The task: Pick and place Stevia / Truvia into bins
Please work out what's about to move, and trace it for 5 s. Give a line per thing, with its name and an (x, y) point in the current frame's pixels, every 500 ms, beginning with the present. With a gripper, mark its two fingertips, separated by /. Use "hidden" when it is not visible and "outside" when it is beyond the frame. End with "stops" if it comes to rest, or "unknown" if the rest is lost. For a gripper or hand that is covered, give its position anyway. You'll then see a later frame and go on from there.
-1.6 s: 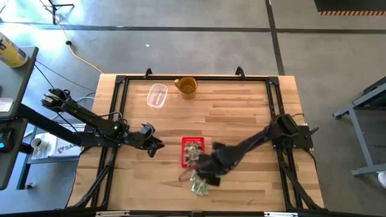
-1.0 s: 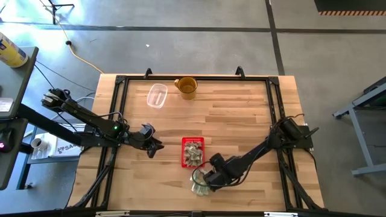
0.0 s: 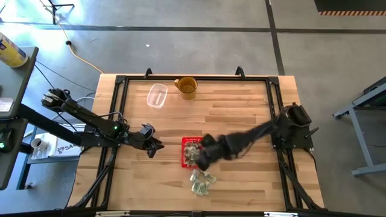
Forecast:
green and white sweetener packet: (210, 178) hidden hidden hidden (209, 180) (203, 173) (195, 161) (188, 152) stops
robot's right gripper: (205, 154)/(206, 154) (190, 161)/(192, 159) (209, 174)/(212, 165) (210, 181)/(213, 174) (214, 178)/(214, 177) (211, 162)/(211, 162) (192, 146)/(192, 145) (191, 148)/(195, 142) (211, 170)/(213, 162) (204, 177)/(206, 169) (207, 173)/(208, 171)

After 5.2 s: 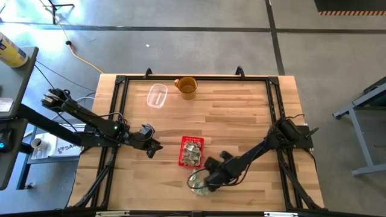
green and white sweetener packet: (203, 173) (188, 147) (187, 149) (190, 149) (192, 147) (192, 147) (192, 147) (192, 147) (192, 147) (192, 147) hidden
robot's left gripper: (160, 144)/(163, 148) (160, 144)/(163, 148) (160, 144)/(163, 148) (160, 144)/(163, 148) (160, 144)/(163, 148) (160, 144)/(163, 148) (169, 153)/(171, 158) (189, 175)/(193, 178) (193, 178)/(200, 181) (193, 175)/(196, 177) (194, 179)/(194, 179)
robot's right gripper: (213, 169)/(213, 168) (192, 150)/(192, 149) (192, 147)/(195, 143) (189, 142)/(192, 138) (211, 176)/(211, 169) (210, 192)/(207, 183) (218, 200)/(217, 189) (244, 208)/(243, 197) (255, 209)/(253, 198) (257, 209)/(255, 198) (254, 208)/(252, 197)

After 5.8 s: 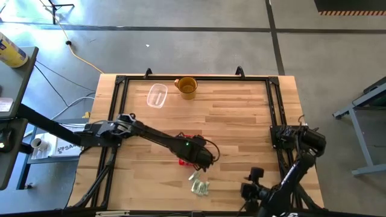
green and white sweetener packet: hidden (212, 159) (230, 169) (205, 154) (195, 151) (194, 153) (194, 154) (194, 154) (194, 154) (194, 154) (187, 152)
green and white sweetener packet: (205, 188) (205, 188) (205, 188) (205, 188) (205, 188) (205, 188) (205, 188) (205, 188) (205, 188) (203, 188) (197, 171)
robot's left gripper: (192, 150)/(192, 150) (210, 160)/(210, 161) (227, 169)/(227, 169) (209, 155)/(209, 155) (190, 149)/(190, 150) (186, 149)/(191, 154) (170, 168)/(174, 172) (158, 172)/(163, 175) (160, 170)/(164, 173) (158, 168)/(163, 171) (164, 161)/(169, 164)
robot's right gripper: (242, 187)/(244, 177) (242, 187)/(244, 177) (244, 186)/(246, 176) (246, 187)/(248, 177) (243, 183)/(245, 174) (240, 182)/(241, 172) (226, 184)/(222, 176) (213, 192)/(206, 184) (209, 188)/(204, 182) (209, 184)/(208, 182) (208, 162)/(208, 162)

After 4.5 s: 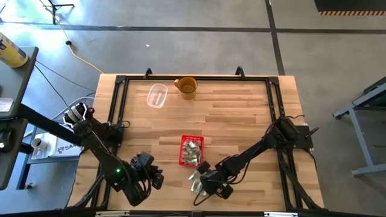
red plastic basket: (191, 151) (186, 148) (180, 146) (180, 146) (181, 146) (185, 146) stops
green and white sweetener packet: (191, 151) (186, 148) (180, 146) (180, 146) (181, 146) (185, 146) stops
green and white sweetener packet: (190, 153) (184, 150) (178, 147) (178, 147) (179, 147) (182, 147) stops
green and white sweetener packet: (192, 147) (188, 145) (183, 143) (183, 143) (184, 143) (187, 143) stops
green and white sweetener packet: (194, 154) (187, 152) (180, 149) (180, 149) (181, 149) (185, 149) stops
green and white sweetener packet: (203, 188) (197, 171) (191, 153) (185, 147) (183, 143) (186, 143) stops
robot's left gripper: (158, 168)/(163, 171) (164, 161)/(169, 164) (170, 165)/(174, 168) (148, 150)/(154, 151) (149, 146)/(155, 147) (169, 142)/(174, 144) (175, 164)/(179, 168) (189, 179)/(194, 188) (196, 171)/(198, 176) (194, 168)/(197, 175) (192, 173)/(194, 179)
robot's right gripper: (209, 184)/(208, 182) (208, 162)/(208, 162) (192, 147)/(192, 147) (187, 147)/(186, 145) (189, 144)/(191, 136) (200, 145)/(201, 138) (218, 163)/(217, 157) (227, 172)/(226, 163) (238, 171)/(238, 162) (241, 171)/(242, 162) (239, 168)/(240, 159)

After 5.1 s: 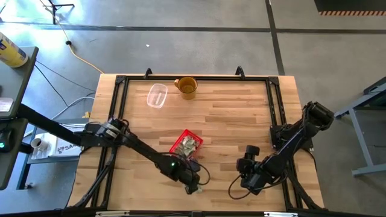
green and white sweetener packet: hidden hidden (201, 192) (200, 192) (200, 193) (200, 193) (199, 191) (198, 175) (186, 143) stops
green and white sweetener packet: (198, 186) (198, 186) (203, 193) (202, 193) (201, 194) (201, 194) (200, 193) (197, 181) stops
robot's left gripper: (192, 172)/(195, 178) (192, 172)/(193, 175) (202, 174)/(202, 174) (186, 146)/(187, 149) (184, 152)/(189, 159) (169, 170)/(175, 174) (167, 170)/(173, 174) (167, 171)/(172, 175) (166, 171)/(172, 175) (172, 180)/(177, 184) (175, 171)/(179, 175)
robot's right gripper: (239, 169)/(240, 160) (239, 169)/(240, 160) (238, 168)/(240, 160) (228, 183)/(227, 173) (221, 186)/(217, 176) (207, 195)/(202, 188) (203, 193)/(199, 187) (195, 174)/(195, 174) (191, 143)/(191, 143) (207, 160)/(205, 154) (222, 169)/(221, 156)

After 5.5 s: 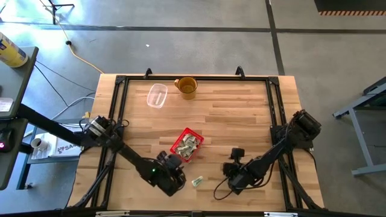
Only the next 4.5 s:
green and white sweetener packet: (197, 181) (197, 181) (197, 181) (197, 181) (197, 181) (197, 181) (197, 181) (198, 168) (187, 141) (188, 145)
robot's left gripper: (180, 162)/(184, 167) (183, 163)/(187, 169) (184, 175)/(185, 176) (183, 148)/(183, 148) (174, 147)/(182, 154) (151, 171)/(159, 174) (150, 171)/(157, 174) (148, 169)/(155, 171) (150, 168)/(157, 170) (151, 173)/(158, 175)
robot's right gripper: (227, 172)/(228, 159) (226, 171)/(228, 158) (227, 170)/(228, 157) (226, 170)/(226, 157) (221, 175)/(218, 162) (207, 185)/(199, 173) (201, 186)/(197, 176) (201, 171)/(201, 170) (190, 144)/(190, 140) (198, 146)/(199, 135)

